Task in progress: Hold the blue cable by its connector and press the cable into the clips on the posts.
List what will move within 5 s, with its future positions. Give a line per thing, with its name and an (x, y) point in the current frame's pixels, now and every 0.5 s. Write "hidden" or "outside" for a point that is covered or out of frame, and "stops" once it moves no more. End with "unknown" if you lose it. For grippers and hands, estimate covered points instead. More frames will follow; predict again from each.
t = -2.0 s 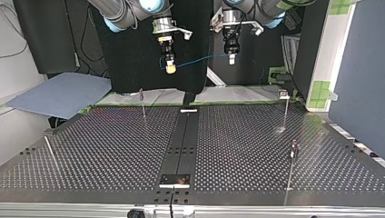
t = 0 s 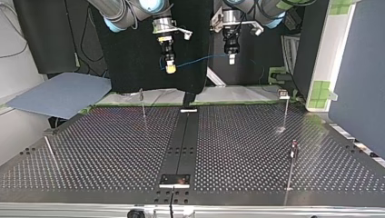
blue cable with connector: (217, 56) (217, 56) (217, 56) (220, 57) (223, 57) (226, 57) (231, 60) (237, 71) (240, 83) (243, 92) (248, 100)
robot's left gripper: (232, 63) (232, 63) (232, 63) (229, 66) (229, 63) (230, 63) (240, 65) (245, 76) (255, 89) (263, 95) (272, 104)
robot's right gripper: (172, 69) (172, 69) (172, 69) (177, 67) (189, 61) (188, 68) (196, 78) (202, 91) (205, 102) (203, 111) (211, 118)

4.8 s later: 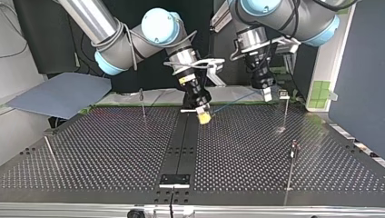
blue cable with connector: (247, 95) (251, 107) (255, 118) (259, 123) (260, 128) (259, 131) (257, 133) (256, 138) (255, 144) (254, 147) (254, 150)
robot's left gripper: (268, 99) (280, 112) (300, 129) (321, 140) (320, 147) (320, 151) (316, 152) (317, 157) (316, 160) (319, 171) (316, 174)
robot's right gripper: (207, 116) (213, 121) (214, 125) (215, 127) (213, 132) (207, 135) (201, 138) (196, 141) (188, 147) (186, 157) (182, 162)

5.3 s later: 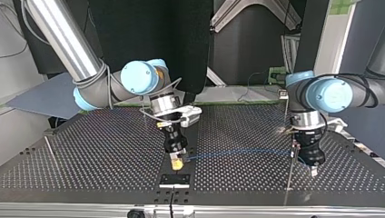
robot's left gripper: (314, 174) (324, 169) (332, 172) (319, 170) (306, 159) (301, 142) (301, 132) (296, 130) (292, 130) (298, 137) (298, 137)

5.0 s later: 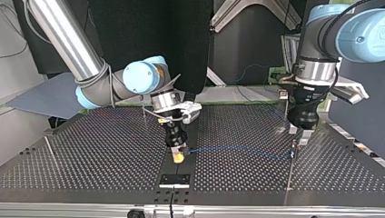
robot's left gripper: (298, 137) (298, 135) (296, 133) (297, 130) (298, 129) (284, 131) (261, 145) (262, 153) (264, 160) (268, 170) (268, 166)

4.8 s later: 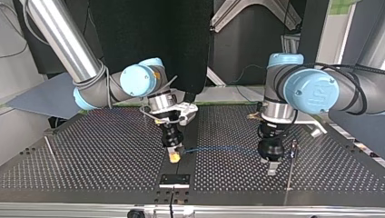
blue cable with connector: (253, 152) (253, 151) (257, 143) (261, 136) (262, 129) (259, 125) (257, 122) (256, 116) (253, 111) (248, 107) (244, 106)
robot's left gripper: (268, 167) (270, 167) (268, 165) (261, 154) (246, 132) (229, 118) (219, 101) (217, 88) (209, 80) (195, 71) (188, 73)
robot's right gripper: (179, 154) (179, 154) (179, 153) (179, 146) (180, 130) (175, 119) (170, 108) (165, 98) (162, 78) (152, 68) (142, 73)

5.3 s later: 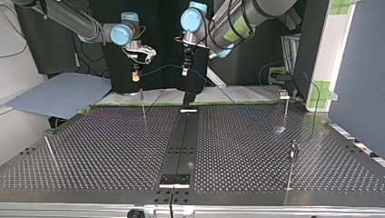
blue cable with connector: (242, 107) (239, 100) (239, 87) (239, 89) (240, 93) (240, 94) (239, 95) (238, 98) (236, 101) (235, 106) (233, 110)
robot's left gripper: (185, 74) (179, 70) (167, 62) (167, 64) (161, 69) (157, 75) (157, 81) (152, 95) (148, 103) (152, 101) (164, 104)
robot's right gripper: (138, 77) (128, 78) (116, 86) (115, 84) (113, 89) (112, 91) (108, 94) (109, 95) (109, 98) (108, 101) (104, 107)

